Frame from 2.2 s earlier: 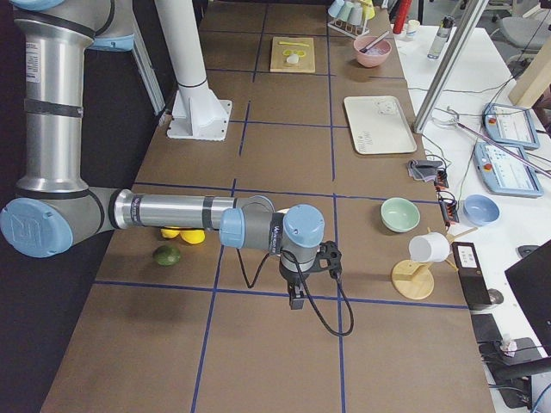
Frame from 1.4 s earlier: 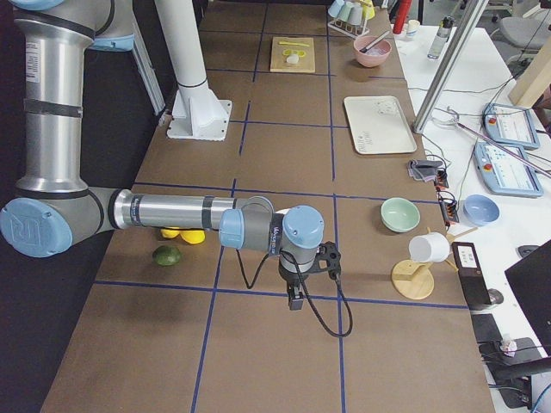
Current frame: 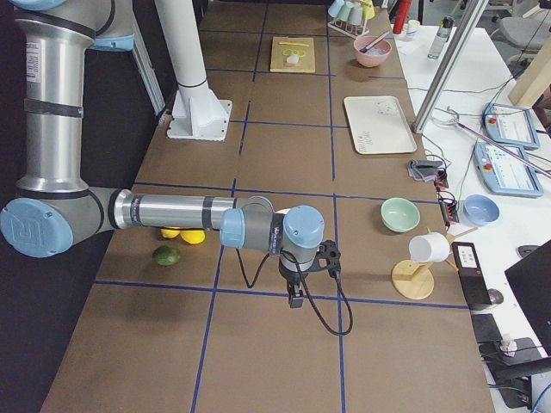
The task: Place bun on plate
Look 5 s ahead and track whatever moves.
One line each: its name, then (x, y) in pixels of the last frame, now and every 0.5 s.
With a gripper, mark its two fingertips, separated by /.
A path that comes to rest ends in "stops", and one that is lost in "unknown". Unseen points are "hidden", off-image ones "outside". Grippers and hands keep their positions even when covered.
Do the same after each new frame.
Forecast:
cream round plate: (291, 234) (291, 234) (291, 234) (291, 234) (291, 234) (291, 234) (291, 234) (298, 210) (302, 182) (305, 153) (308, 124)
robot's right gripper: (288, 271)/(292, 302) (291, 258)/(295, 286) (299, 246)/(298, 272) (297, 243)/(295, 268) (295, 242)/(293, 266) (291, 246)/(289, 267) (289, 255)/(288, 260) (297, 232)/(297, 234) (315, 178)/(315, 179) (313, 137)/(312, 138) (308, 130)/(308, 131)

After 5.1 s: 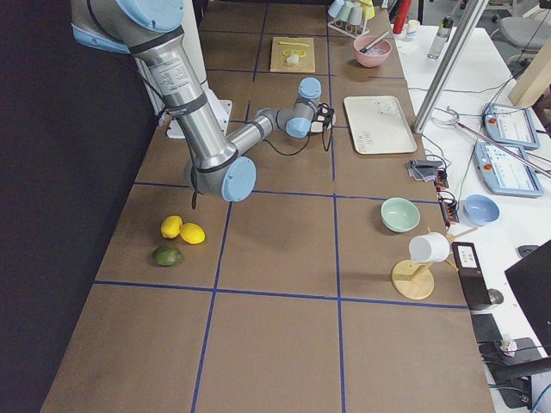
cream round plate: (309, 118) (304, 119) (299, 121) stops
robot's left gripper: outside outside outside outside outside outside/(308, 6) (306, 23)/(304, 29) (299, 43)/(297, 51) (295, 52)/(292, 60) (293, 55)/(290, 64) (293, 58)/(290, 64)
robot's right gripper: (307, 130)/(306, 131) (302, 129)/(301, 130) (295, 132)/(295, 133) (291, 134)/(291, 135) (296, 128)/(292, 139) (315, 128)/(306, 147) (315, 169)/(309, 192) (309, 192)/(306, 216) stops

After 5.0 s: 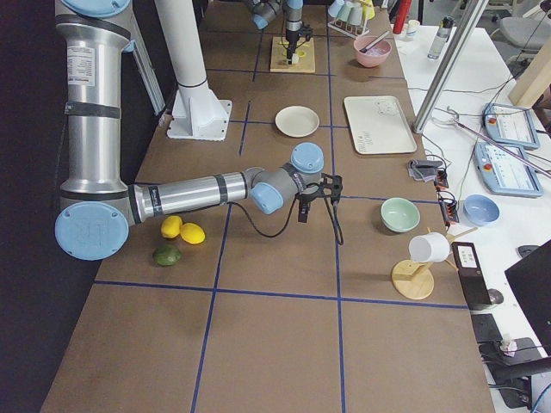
white bun: (293, 59) (293, 59) (298, 63) (297, 82) (295, 100) (295, 112) (295, 119) stops
robot's left gripper: (293, 57)/(290, 64) (293, 59)/(291, 63) (296, 62)/(295, 65) (293, 83)/(293, 86) (296, 106)/(297, 109) (294, 115)/(295, 119) (295, 120)/(296, 124) (294, 121)/(295, 126) (294, 120)/(295, 126) (295, 105)/(297, 115) (298, 77)/(297, 87)
robot's right gripper: (308, 194)/(304, 218) (308, 194)/(304, 218) (308, 194)/(304, 218) (307, 195)/(303, 219) (307, 196)/(303, 219) (307, 197)/(303, 220) (307, 197)/(303, 221) (307, 198)/(303, 222) (307, 198)/(303, 222) (307, 199)/(303, 223) (309, 206)/(306, 230)

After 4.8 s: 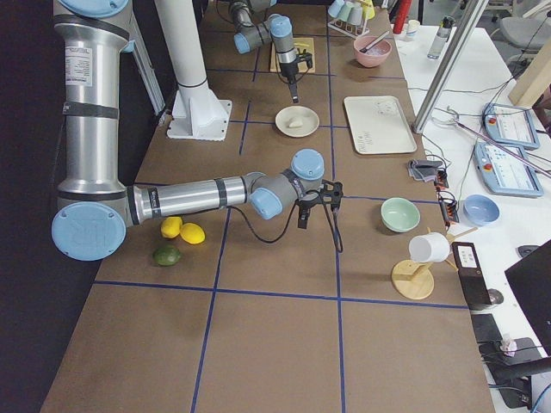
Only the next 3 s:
robot's left gripper: (296, 86)/(296, 96) (305, 56)/(302, 66) (315, 18)/(309, 27) outside/(314, 4) outside/(312, 2) outside/(311, 1) outside
robot's right gripper: (309, 201)/(305, 226) (310, 220)/(309, 245) (308, 244)/(311, 272) (304, 259)/(308, 289) (310, 253)/(314, 283) stops

